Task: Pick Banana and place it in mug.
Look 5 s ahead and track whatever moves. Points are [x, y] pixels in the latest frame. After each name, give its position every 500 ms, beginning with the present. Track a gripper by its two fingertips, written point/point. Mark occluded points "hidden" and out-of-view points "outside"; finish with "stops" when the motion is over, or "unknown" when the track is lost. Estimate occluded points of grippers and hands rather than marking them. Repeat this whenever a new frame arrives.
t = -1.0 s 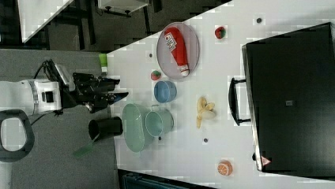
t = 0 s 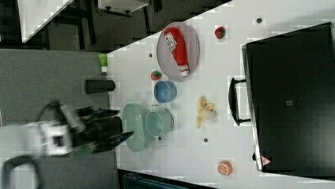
peeled toy banana: [206, 111] [206, 111] [206, 111] [205, 111] [205, 112] [200, 112] [186, 113] [155, 125] [135, 131] [124, 135] [138, 134]
robot gripper: [133, 132]/[120, 111] [178, 138]/[165, 122] [202, 125]/[189, 118] [213, 110]/[202, 111] [212, 110]/[204, 109] [206, 110]/[201, 109] [190, 112]/[185, 111] [158, 123]/[152, 122] [137, 130]/[132, 128] [126, 135]/[121, 132] [139, 136]/[133, 131]

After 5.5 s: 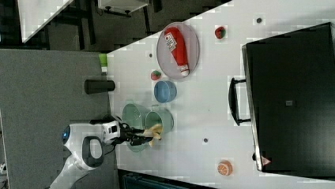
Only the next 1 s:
peeled toy banana: [153, 133] [155, 127] [157, 122]
robot gripper: [153, 138]/[147, 131] [134, 132]/[124, 122] [116, 127]/[103, 115]

